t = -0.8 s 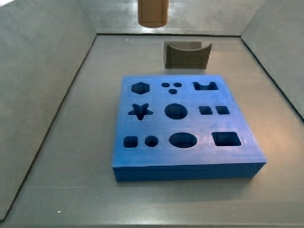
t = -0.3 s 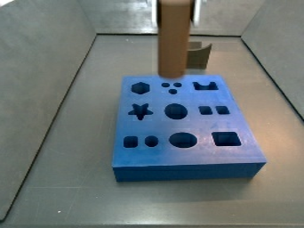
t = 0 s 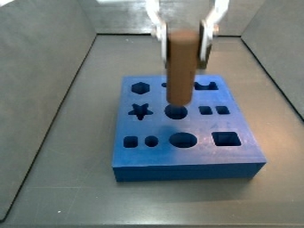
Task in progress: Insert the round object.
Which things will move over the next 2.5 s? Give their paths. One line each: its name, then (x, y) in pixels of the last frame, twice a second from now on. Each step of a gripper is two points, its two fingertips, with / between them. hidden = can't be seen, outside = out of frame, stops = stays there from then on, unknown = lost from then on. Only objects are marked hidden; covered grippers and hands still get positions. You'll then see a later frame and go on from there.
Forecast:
brown cylinder: (181, 68) (189, 94) (181, 92) (184, 89) (175, 89) (169, 102)
blue board with shaped holes: (183, 126) (183, 126) (183, 126) (183, 126) (180, 126) (174, 124)
robot gripper: (166, 67)/(200, 67) (176, 89)/(206, 88) (167, 87)/(197, 86) (171, 82)/(200, 81) (162, 85)/(190, 84) (157, 97)/(182, 98)

